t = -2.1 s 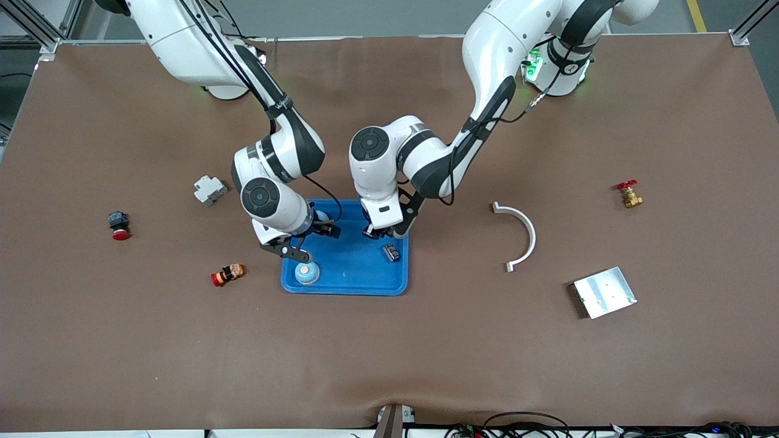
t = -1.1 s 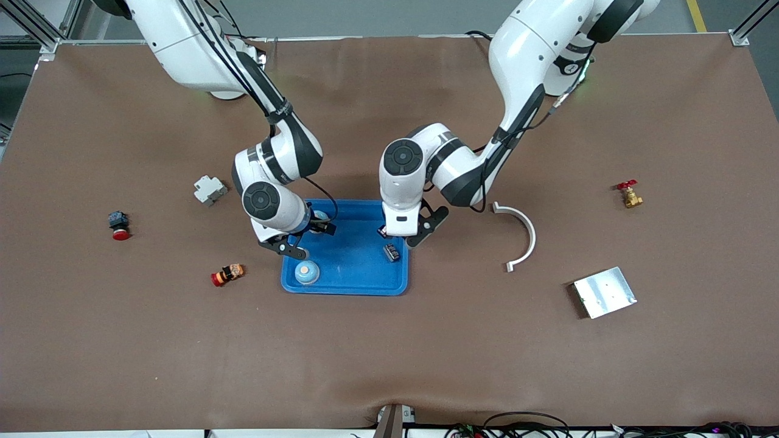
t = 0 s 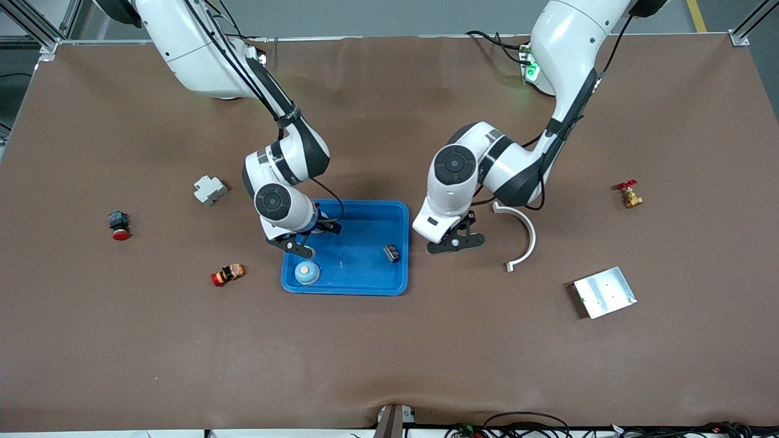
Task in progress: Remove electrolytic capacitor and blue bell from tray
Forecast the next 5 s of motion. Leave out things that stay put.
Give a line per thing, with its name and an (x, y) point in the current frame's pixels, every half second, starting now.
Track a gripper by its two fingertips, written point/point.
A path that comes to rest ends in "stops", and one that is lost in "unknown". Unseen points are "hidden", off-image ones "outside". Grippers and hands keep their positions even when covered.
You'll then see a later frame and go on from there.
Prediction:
blue bell: (318, 220) (317, 222) (308, 230) (251, 228) (194, 226) (147, 225) stops
robot's left gripper: (437, 235)/(449, 233) (462, 235)/(473, 236) (473, 238)/(484, 239) (484, 240)/(495, 242) (498, 241)/(509, 242) (495, 239)/(506, 241) (491, 238)/(512, 240) (491, 239)/(523, 240) (480, 246)/(513, 238) (441, 253)/(472, 237) (407, 263)/(434, 243)
robot's right gripper: (305, 217)/(333, 228) (310, 220)/(329, 227) (297, 230)/(316, 238) (207, 238)/(229, 242) (131, 227)/(153, 226) (137, 225)/(159, 224) (132, 227)/(153, 224) (116, 235)/(149, 229) (167, 249)/(201, 251) (269, 249)/(298, 261) (283, 258)/(311, 274)

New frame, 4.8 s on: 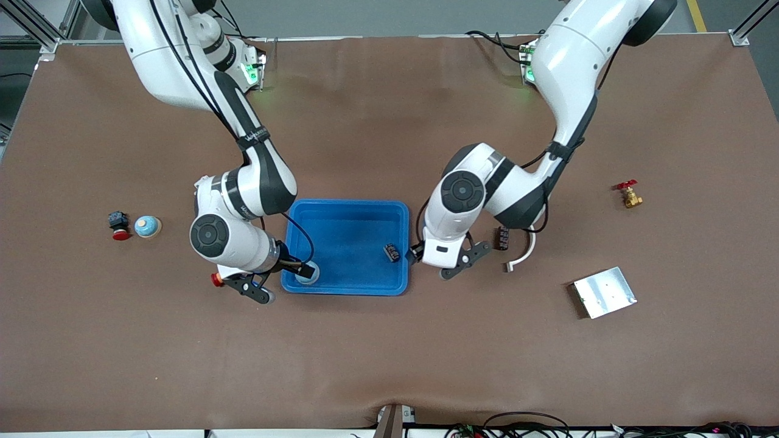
blue bell: (307, 273) (307, 273) (307, 273) (307, 273) (308, 273) (310, 272) (287, 273) (242, 277) (197, 280) (177, 282) (180, 283)
robot's left gripper: (417, 258)/(445, 239) (399, 269)/(424, 248) (386, 272)/(409, 251) (381, 273)/(403, 252) (375, 272)/(397, 252) (372, 268)/(394, 249) (373, 270)/(395, 250) (376, 269)/(392, 255) (379, 266)/(387, 259) (382, 267)/(390, 260) (397, 265)/(406, 258)
robot's right gripper: (281, 256)/(309, 271) (292, 263)/(320, 278) (296, 263)/(322, 280) (296, 264)/(322, 280) (296, 264)/(322, 280) (300, 267)/(317, 278) (296, 264)/(313, 276) (266, 271)/(285, 280) (180, 276)/(203, 278) (154, 284)/(176, 283) (163, 283)/(185, 282)

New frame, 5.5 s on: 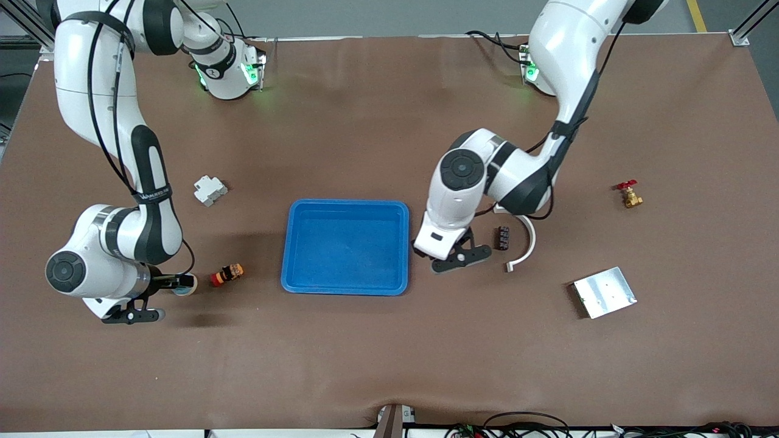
robot's left gripper: (430, 256)/(442, 252) (467, 250)/(480, 248) (497, 241)/(511, 240) (522, 236)/(535, 237) (537, 237)/(550, 238) (547, 236)/(559, 237) (555, 242)/(567, 243) (558, 241)/(570, 242) (553, 240)/(565, 241) (554, 238)/(566, 239) (551, 239)/(577, 241)
robot's right gripper: (155, 285)/(188, 284) (125, 276)/(163, 273) (48, 235)/(94, 232) (30, 205)/(82, 202) (22, 199)/(73, 200) (12, 190)/(65, 192) (15, 185)/(68, 186) stops

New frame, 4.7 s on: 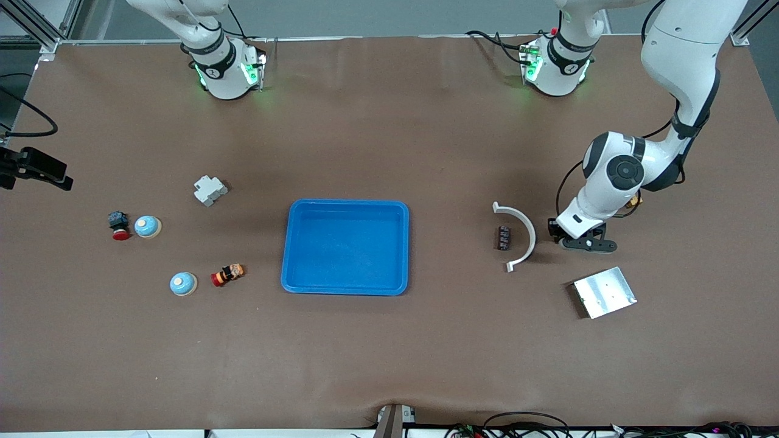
robot's left gripper: (556, 239)/(569, 240) (551, 240)/(583, 242) (559, 239)/(593, 239) (556, 237)/(594, 238) (564, 236)/(603, 236) (555, 232)/(595, 232) (556, 230)/(597, 231) (583, 230)/(625, 228) (593, 225)/(634, 222) (603, 214)/(646, 210) (593, 161)/(641, 160)

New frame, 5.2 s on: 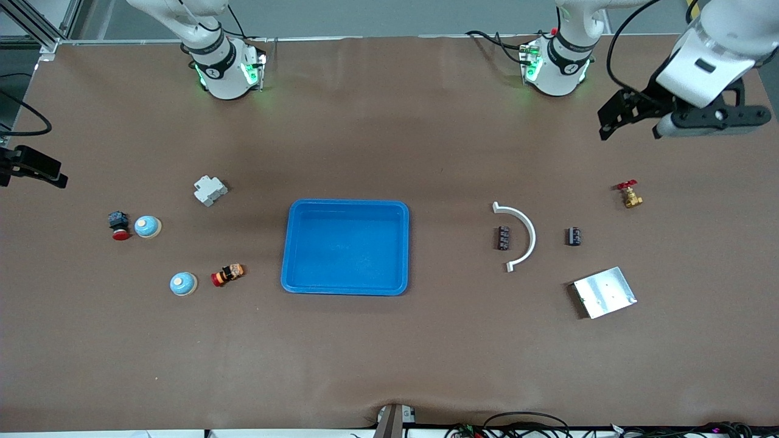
robot's left gripper: (602, 138)/(651, 136) (608, 127)/(657, 126) (619, 144)/(669, 143) (622, 148)/(672, 147) (628, 160)/(679, 158) (627, 172)/(677, 170) (631, 177)/(683, 175) (627, 180)/(679, 179) (616, 178)/(668, 178) (602, 172)/(653, 172) (608, 173)/(660, 172)

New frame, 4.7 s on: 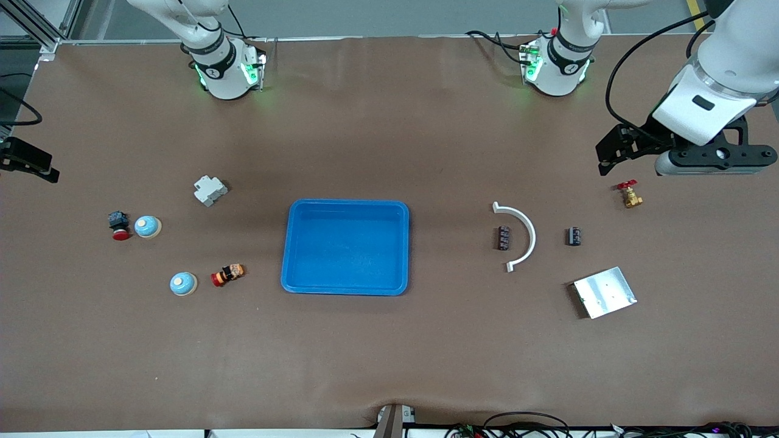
robot's left gripper: (603, 172)/(654, 172) (611, 174)/(663, 173) (615, 175)/(666, 174) (614, 176)/(666, 174) (610, 175)/(661, 174) (608, 178)/(659, 178) (611, 179)/(662, 179) (615, 180)/(665, 180) (613, 180)/(664, 180) stops

